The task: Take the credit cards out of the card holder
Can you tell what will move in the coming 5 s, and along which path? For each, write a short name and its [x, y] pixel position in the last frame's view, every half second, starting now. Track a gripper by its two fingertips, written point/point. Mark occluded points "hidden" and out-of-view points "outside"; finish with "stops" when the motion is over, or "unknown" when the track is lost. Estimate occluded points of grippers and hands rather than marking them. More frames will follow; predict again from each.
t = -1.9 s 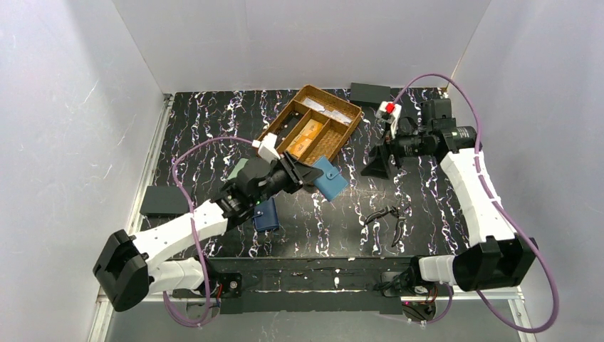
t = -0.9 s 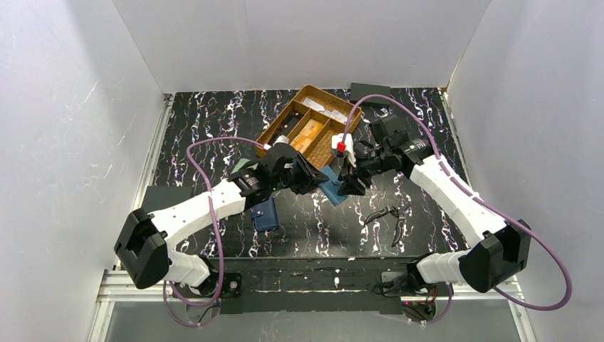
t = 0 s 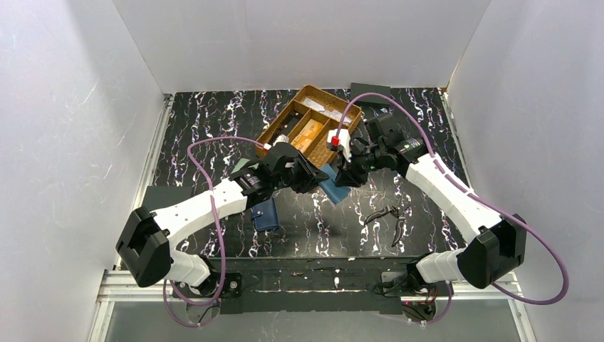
blue card holder: [333, 184] [333, 185] [334, 183] [330, 192] [330, 201] [331, 204] [331, 203] [333, 183] [334, 190] [334, 202] [337, 208]
robot's left gripper: [324, 181]/[328, 177] [324, 182]/[328, 178] [324, 180]/[328, 176] [322, 186]/[326, 184] [326, 196]/[328, 198] [328, 195]/[329, 198] [327, 194]/[329, 198] [298, 193]/[310, 195] [298, 195]/[312, 201] [299, 209]/[312, 208] [302, 216]/[315, 212]
robot's right gripper: [334, 184]/[335, 179] [334, 180]/[334, 180] [341, 173]/[341, 173] [350, 175]/[354, 171] [344, 189]/[349, 171] [342, 193]/[342, 182] [341, 190]/[341, 190] [348, 177]/[348, 177] [347, 184]/[347, 184] [343, 199]/[343, 199] [358, 188]/[358, 187]

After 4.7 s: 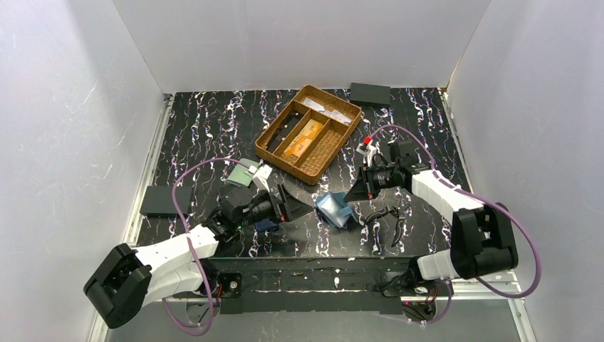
robot's right gripper: [344, 198]/[344, 198] [358, 187]/[360, 187] [369, 192]/[381, 184] [367, 185]/[379, 172] [353, 188]/[360, 171] [333, 218]/[335, 197] [333, 217]/[339, 197] [333, 217]/[339, 197] [333, 218]/[339, 197] [336, 214]/[342, 195] [343, 207]/[350, 190]

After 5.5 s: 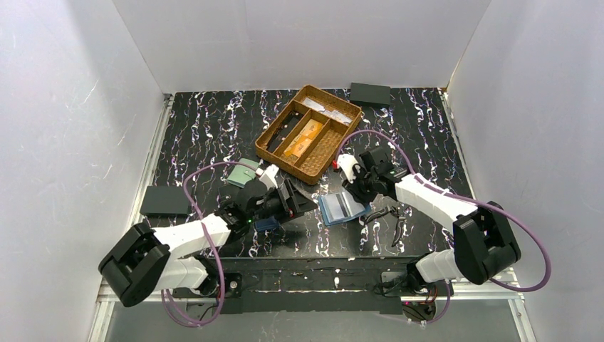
robot's left gripper: [304, 213]/[317, 206] [318, 214]/[330, 209] [325, 217]/[333, 214] [326, 218]/[333, 214] [322, 220]/[330, 216] [326, 215]/[333, 212] [331, 208]/[339, 204] stops
robot's right gripper: [355, 200]/[359, 194] [357, 200]/[361, 195] [353, 190]/[362, 177] [333, 192]/[335, 189] [338, 207]/[343, 199] [343, 203]/[344, 202] stops

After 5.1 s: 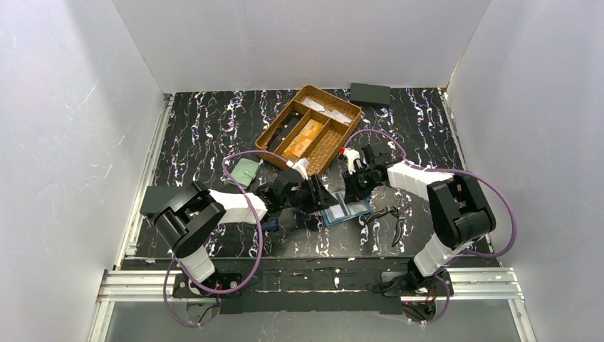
blue card holder: [344, 209] [344, 208] [343, 208] [343, 208] [343, 208] [343, 209] [335, 211] [326, 213] stops
robot's left gripper: [329, 206]/[337, 202] [327, 203]/[335, 200] [327, 205]/[334, 201] [327, 205]/[334, 202] [326, 200]/[332, 196] [333, 199]/[340, 195] [335, 202]/[336, 201] [324, 206]/[326, 205] [323, 207]/[325, 206] [326, 207]/[328, 205] [329, 205]/[331, 204]
robot's right gripper: [345, 202]/[345, 201] [344, 200]/[348, 197] [344, 204]/[345, 204] [344, 204]/[345, 203] [344, 204]/[345, 203] [344, 204]/[345, 203] [342, 202]/[348, 196] [337, 216]/[343, 201] [339, 221]/[342, 200] [336, 226]/[339, 206] [335, 217]/[337, 210]

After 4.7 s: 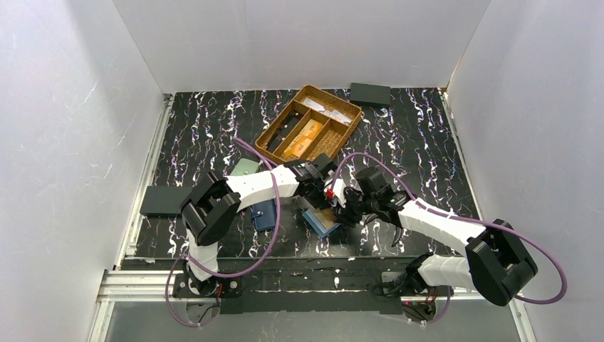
blue card holder: [326, 216] [329, 214] [332, 211] [334, 207] [336, 203] [336, 204] stops
robot's left gripper: [329, 206]/[331, 204] [319, 213]/[330, 201] [310, 210]/[328, 197] [338, 199]/[352, 193] [333, 202]/[346, 194] [331, 205]/[342, 196] [332, 204]/[342, 196] [332, 204]/[342, 196] [330, 204]/[340, 196] stops
robot's right gripper: [334, 220]/[337, 209] [340, 207]/[340, 207] [344, 206]/[344, 206] [348, 198]/[348, 198] [349, 199]/[349, 199] [348, 201]/[349, 201] [347, 197]/[350, 197] [347, 198]/[347, 198] stops

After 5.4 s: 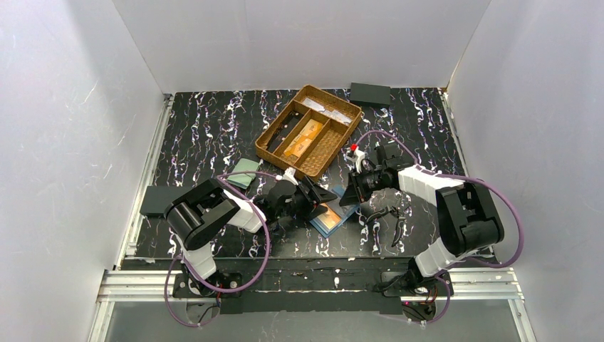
grey card with black stripe: hidden hidden hidden [331, 212] [333, 209] [334, 208] [335, 207] [339, 206] [346, 201] [353, 194] [355, 195]
robot's left gripper: [327, 208]/[336, 196] [326, 208]/[333, 196] [326, 210]/[326, 209] [330, 207]/[331, 207] [333, 203]/[334, 203] [334, 200]/[335, 200] [329, 201]/[330, 201] [321, 207]/[322, 206] [317, 210]/[319, 208] [318, 207]/[321, 205] [291, 198]/[304, 193]
robot's right gripper: [339, 203]/[340, 202] [335, 213]/[337, 209] [336, 215]/[338, 210] [339, 206]/[341, 202] [339, 206]/[342, 203] [340, 204]/[340, 204] [342, 204]/[342, 204] [349, 205]/[349, 205] [354, 197]/[354, 197] [362, 192]/[362, 192] [366, 189]/[366, 189]

